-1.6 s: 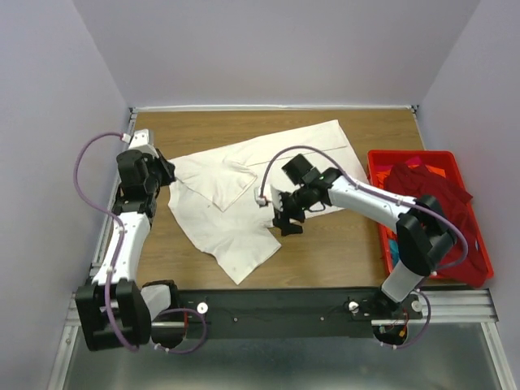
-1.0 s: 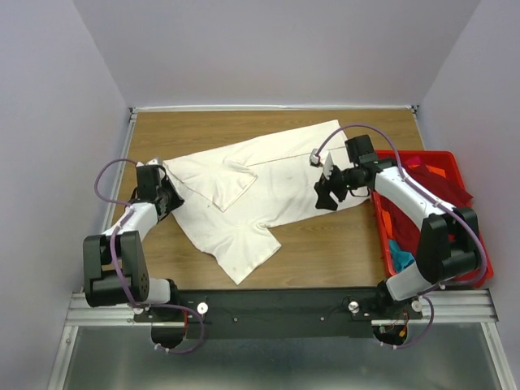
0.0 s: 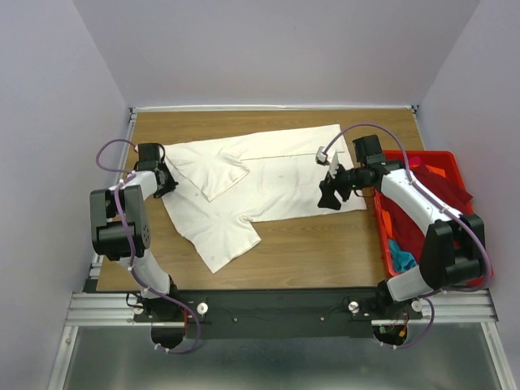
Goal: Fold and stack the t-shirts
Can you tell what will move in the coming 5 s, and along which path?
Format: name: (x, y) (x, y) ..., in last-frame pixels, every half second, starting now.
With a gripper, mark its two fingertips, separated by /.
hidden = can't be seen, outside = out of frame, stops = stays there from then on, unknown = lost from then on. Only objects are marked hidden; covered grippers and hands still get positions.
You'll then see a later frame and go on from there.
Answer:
robot's left gripper: (171, 189)/(171, 189) (162, 175)/(166, 173) (196, 194)/(207, 191) (213, 248)/(222, 239) (213, 264)/(221, 256) (213, 266)/(219, 259) (208, 233)/(215, 225) (182, 175)/(198, 169) (182, 154)/(200, 154) (181, 151)/(205, 155) (160, 154)/(186, 154)
robot's right gripper: (318, 205)/(325, 189) (320, 206)/(326, 191) (317, 211)/(322, 196) (318, 212)/(323, 196) (318, 212)/(323, 196) (318, 212)/(323, 196) (319, 212)/(324, 196) (322, 197)/(326, 192) (326, 178)/(328, 176) (319, 183)/(326, 173) (256, 254)/(250, 239)

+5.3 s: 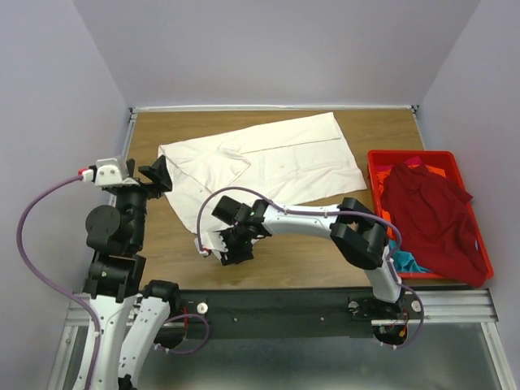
robot's left gripper: (134, 158)/(163, 154) (119, 166)/(148, 161) (137, 165)/(165, 162) (212, 172)/(224, 174) (232, 181)/(238, 184) (227, 182)/(233, 186) (227, 187)/(233, 190) (230, 189)/(230, 189) (230, 188)/(230, 188) (227, 180)/(227, 180) (225, 182)/(225, 182)
robot's right gripper: (237, 262)/(230, 247) (231, 252)/(231, 252) (246, 180)/(253, 167) (285, 186)/(293, 170) (309, 195)/(316, 181) (312, 194)/(319, 180) (315, 193)/(321, 179) (316, 193)/(322, 179) (319, 194)/(326, 181) (340, 199)/(346, 184) (361, 200)/(362, 189)

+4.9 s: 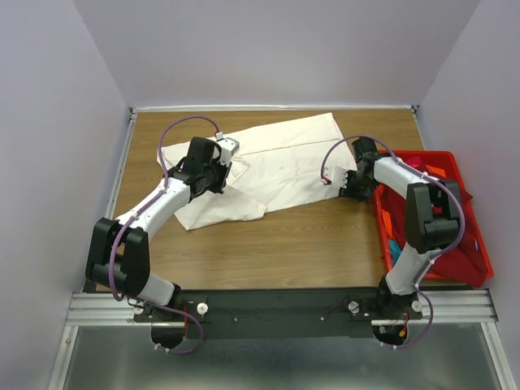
white t-shirt: (258, 170) (258, 169) (258, 166) (258, 161) (258, 157) stops
robot's left gripper: (225, 184)/(225, 184) (226, 180)/(226, 180) (224, 172)/(224, 172) (218, 153)/(218, 153) (214, 137)/(214, 137) (206, 133)/(206, 133) (207, 130)/(207, 130) (208, 123)/(208, 123) (209, 130)/(209, 130) (204, 145)/(204, 145) (218, 179)/(220, 179)
robot's right gripper: (360, 200)/(361, 190) (362, 194)/(363, 185) (361, 184)/(361, 184) (357, 158)/(357, 158) (354, 147)/(354, 147) (348, 137)/(348, 137) (346, 137)/(346, 137) (347, 137)/(347, 137) (338, 143)/(348, 132) (282, 154)/(289, 140) (274, 159)/(280, 146)

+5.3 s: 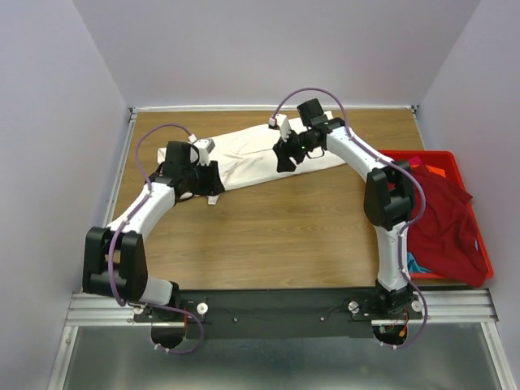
robot's left gripper: (213, 187)/(224, 189) (207, 158)/(216, 158) (209, 168)/(217, 168) (213, 170)/(216, 170) (214, 170)/(218, 170) (213, 166)/(218, 166) (216, 166)/(216, 166) (216, 158)/(216, 158) (216, 137)/(216, 137) (223, 132)/(223, 132) (235, 133)/(235, 133)
robot's right gripper: (277, 171)/(283, 159) (287, 190)/(292, 177) (295, 200)/(298, 187) (297, 197)/(300, 184) (298, 197)/(302, 184) (300, 197)/(303, 184) stops

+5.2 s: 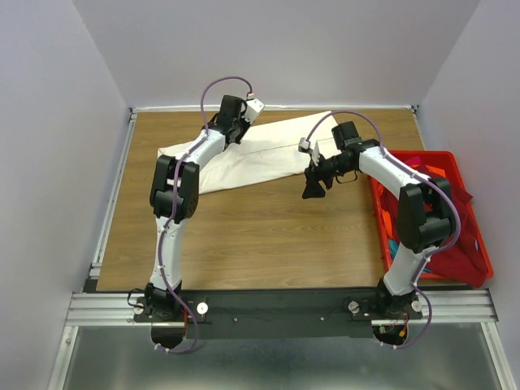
robot's left gripper: (233, 131)/(238, 134) (195, 110)/(216, 115) (186, 139)/(198, 137) (195, 133)/(205, 132) (205, 138)/(209, 138) (207, 137)/(207, 137) (205, 119)/(207, 119) (162, 120)/(185, 116) (165, 183)/(180, 174) (162, 180)/(176, 175) (174, 186)/(181, 184)
robot's right gripper: (303, 197)/(306, 184) (303, 197)/(306, 185) (303, 197)/(306, 185) (303, 197)/(307, 185) (303, 197)/(307, 185) (303, 197)/(307, 185) (303, 197)/(307, 185) (307, 199)/(311, 186) (314, 186)/(321, 172) (323, 186)/(332, 174) (325, 158)/(336, 150)

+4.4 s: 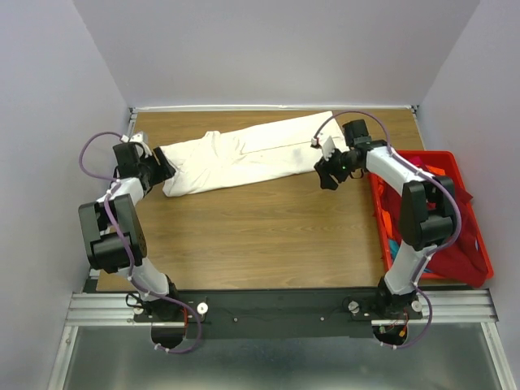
robot's left gripper: (160, 175)/(174, 170) (172, 186)/(182, 183) (173, 185)/(180, 183) (176, 186)/(182, 184) (179, 188)/(179, 188) (171, 195)/(171, 195) (164, 194)/(164, 194) (166, 198)/(166, 198) (136, 187)/(153, 178) (143, 177)/(155, 173) (144, 177)/(157, 174)
robot's right gripper: (322, 187)/(330, 174) (325, 163)/(335, 154) (341, 146)/(352, 142) (344, 154)/(353, 152) (349, 154)/(349, 154) (351, 152)/(351, 152) (350, 154)/(350, 154) (351, 153)/(351, 153) (350, 147)/(355, 146) (313, 181)/(317, 165) (296, 183)/(296, 168)

